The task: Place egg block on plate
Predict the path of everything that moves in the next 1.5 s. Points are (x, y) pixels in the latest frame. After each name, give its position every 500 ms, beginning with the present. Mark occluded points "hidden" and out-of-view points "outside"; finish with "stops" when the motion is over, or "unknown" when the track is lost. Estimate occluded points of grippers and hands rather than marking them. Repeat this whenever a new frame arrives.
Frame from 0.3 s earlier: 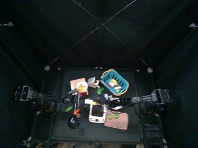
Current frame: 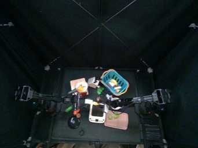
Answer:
yellow egg block: (96, 104) (107, 113) (117, 117) (122, 118)
white slotted spatula: (108, 108) (117, 114) (124, 120) (127, 123)
robot's left gripper: (86, 102) (86, 102) (86, 102) (85, 106)
robot's right gripper: (99, 105) (111, 114) (120, 122) (124, 122)

